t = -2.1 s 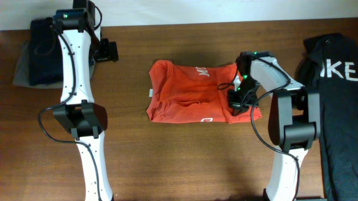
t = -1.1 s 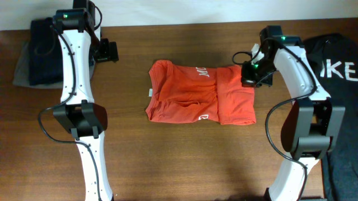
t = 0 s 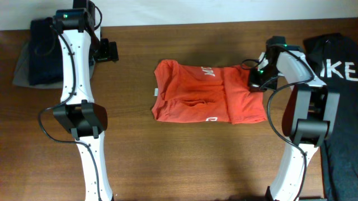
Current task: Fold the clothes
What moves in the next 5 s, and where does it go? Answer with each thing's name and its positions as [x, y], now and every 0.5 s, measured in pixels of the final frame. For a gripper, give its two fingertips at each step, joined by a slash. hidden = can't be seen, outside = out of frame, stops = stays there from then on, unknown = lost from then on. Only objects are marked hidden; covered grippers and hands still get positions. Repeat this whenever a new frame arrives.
red T-shirt with white lettering: [208, 93] [223, 93] [223, 93] [223, 93] [223, 93] [230, 95] [225, 94] [183, 85] [156, 82] [164, 81] [170, 82]
robot's left gripper: [88, 66]/[114, 62] [101, 64]/[126, 60] [144, 69]/[164, 66] [163, 82]/[180, 80] [177, 91]/[194, 89] [201, 100]/[214, 99] [190, 94]/[192, 94] [150, 87]/[151, 87] [121, 84]/[123, 83] [137, 64]/[139, 64] [163, 73]/[169, 75]
robot's right gripper: [252, 90]/[252, 90] [262, 90]/[270, 93] [271, 58]/[298, 66] [273, 54]/[300, 62] [273, 54]/[300, 62] [273, 54]/[300, 62] [272, 56]/[299, 64] [271, 57]/[297, 64] [262, 57]/[288, 64] [257, 59]/[282, 65] [257, 61]/[283, 67]

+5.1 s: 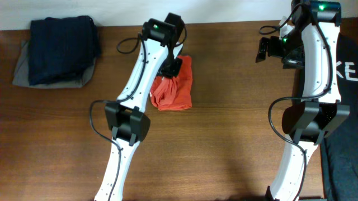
robot's left gripper: [163, 76]/[169, 77] [186, 77]/[193, 79] [163, 61]/[187, 69] [130, 66]/[153, 67] [150, 72]/[169, 70] [163, 72]/[165, 72] [176, 56]/[176, 56] [195, 52]/[203, 53] [175, 55]/[188, 55] [141, 78]/[160, 79] [143, 94]/[162, 92]

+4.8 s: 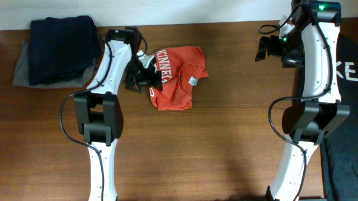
robot's left gripper: [142, 92]/[162, 90] [151, 93]/[155, 93] [133, 106]/[133, 106] [120, 98]/[143, 98] [109, 97]/[132, 95] [111, 97]/[134, 94] [111, 96]/[134, 94] [111, 96]/[134, 94] [111, 96]/[134, 94] [111, 96]/[134, 94] [118, 97]/[140, 94]
robot's right gripper: [256, 60]/[282, 66] [256, 60]/[282, 66] [255, 60]/[281, 66] [202, 71]/[226, 71] [182, 100]/[204, 94] [183, 100]/[195, 96] [187, 98]/[187, 98] [182, 100]/[194, 95] [190, 96]/[190, 96] [208, 93]/[208, 93] [205, 97]/[228, 92]

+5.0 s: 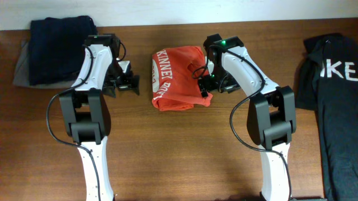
red T-shirt with white lettering: [180, 79] [180, 79] [180, 79] [180, 79] [179, 79] [179, 79] [179, 79] [179, 79] [178, 79] [172, 78] [168, 78]
robot's left gripper: [118, 97]/[140, 94] [150, 89]/[157, 90] [163, 84]/[165, 85] [167, 95]/[170, 96] [156, 107]/[158, 108] [138, 101]/[139, 101] [159, 75]/[160, 75] [165, 82]/[166, 82] [163, 83]/[164, 83] [150, 81]/[151, 81] [140, 82]/[142, 82]
robot's right gripper: [205, 97]/[228, 92] [216, 90]/[231, 90] [223, 88]/[233, 90] [223, 88]/[233, 90] [223, 88]/[233, 89] [219, 82]/[222, 83] [190, 59]/[190, 59] [178, 69]/[178, 69] [193, 65]/[194, 65] [199, 69]/[199, 69] [209, 68]/[209, 68]

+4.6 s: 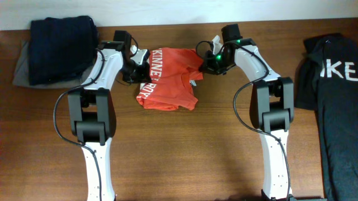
red T-shirt with white lettering: [170, 78] [168, 78] [166, 79] [166, 79] [166, 79] [166, 79] [166, 79] [170, 80] [177, 82] [183, 83] [184, 83]
robot's left gripper: [148, 81]/[149, 81] [140, 82]/[142, 81] [140, 82]/[142, 81] [140, 82]/[142, 81] [140, 82]/[142, 81] [140, 82]/[142, 81] [140, 82]/[141, 82] [135, 82]/[136, 82] [123, 83]/[125, 83] [128, 81]/[133, 81] [140, 80]/[157, 76]
robot's right gripper: [201, 70]/[201, 70] [209, 65]/[209, 65] [187, 79]/[187, 79] [188, 89]/[188, 89] [186, 81]/[186, 81] [179, 81]/[179, 81] [181, 86]/[181, 86] [186, 92]/[186, 92] [195, 94]/[195, 94] [201, 75]/[225, 78] [218, 64]/[243, 69]

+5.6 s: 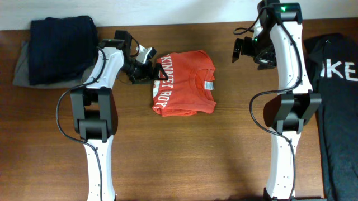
red T-shirt with white lettering: [184, 83] [189, 84] [183, 78] [170, 67] [152, 58] [131, 52] [121, 49] [109, 48] [101, 44] [89, 42] [70, 42]
robot's left gripper: [152, 81]/[168, 79] [162, 81]/[177, 78] [173, 79]/[173, 79] [163, 65]/[163, 65] [127, 54]/[127, 54] [103, 47]/[104, 47] [97, 42]/[98, 42] [85, 43]/[86, 43] [78, 34]/[79, 34] [69, 36]/[70, 36] [39, 42]/[40, 42]

